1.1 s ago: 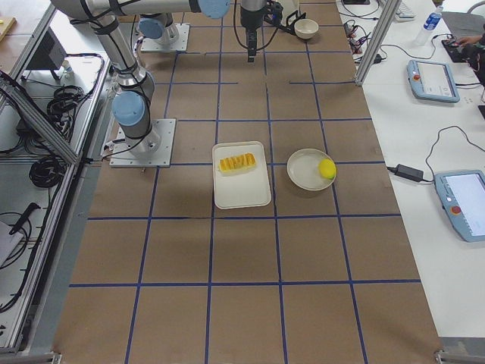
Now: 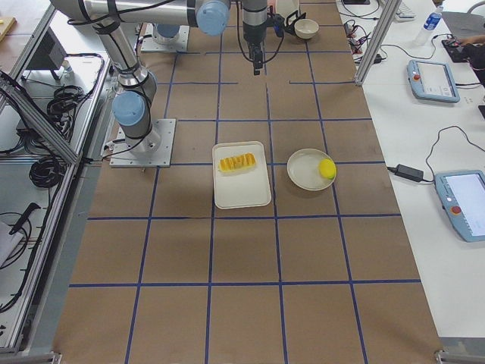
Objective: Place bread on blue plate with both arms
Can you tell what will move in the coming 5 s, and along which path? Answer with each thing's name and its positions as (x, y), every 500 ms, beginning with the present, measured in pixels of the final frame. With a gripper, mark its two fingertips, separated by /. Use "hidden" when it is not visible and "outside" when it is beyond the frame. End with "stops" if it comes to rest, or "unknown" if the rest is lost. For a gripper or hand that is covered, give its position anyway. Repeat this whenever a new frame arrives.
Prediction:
sliced yellow bread loaf: (237, 162) (237, 162) (237, 162) (237, 162) (236, 162) (235, 162) (233, 160) (233, 159) (239, 158) (246, 158) (257, 146)
black robot gripper: (257, 75)/(257, 71) (252, 117)/(251, 111) (247, 149)/(246, 142) (245, 157)/(244, 150) (244, 165)/(241, 157) (241, 168)/(239, 160) (237, 164)/(235, 158) (234, 161)/(234, 156) (241, 160)/(240, 155) (247, 159)/(246, 153) (258, 146)/(257, 141)

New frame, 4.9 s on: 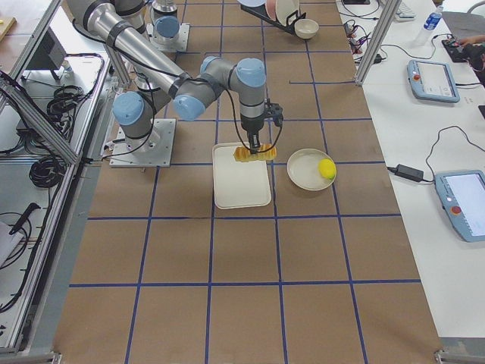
sliced yellow bread loaf: (255, 153) (264, 130) (271, 110) (272, 99) (274, 88) (273, 81) (271, 80) (270, 79) (270, 80) stops
blue plate: (252, 1) (256, 37) (260, 64) (264, 70) (268, 77) (271, 80) stops
black robot gripper: (255, 153)/(255, 148) (264, 129)/(263, 124) (270, 109)/(270, 105) (272, 99)/(272, 94) (273, 88)/(273, 84) (273, 81)/(273, 78) (271, 80)/(272, 77) (272, 79)/(273, 75) (284, 76)/(284, 72) (296, 73)/(295, 70) (303, 71)/(302, 67)

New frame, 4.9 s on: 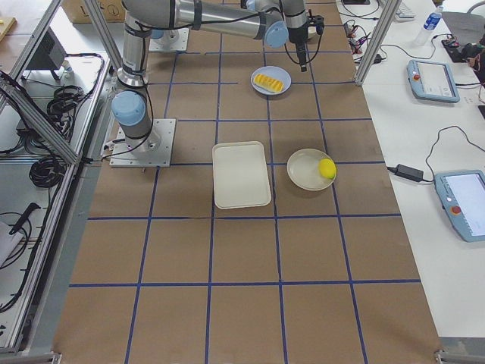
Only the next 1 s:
black robot gripper: (304, 71)/(303, 67) (301, 71)/(300, 67) (272, 66)/(272, 62)

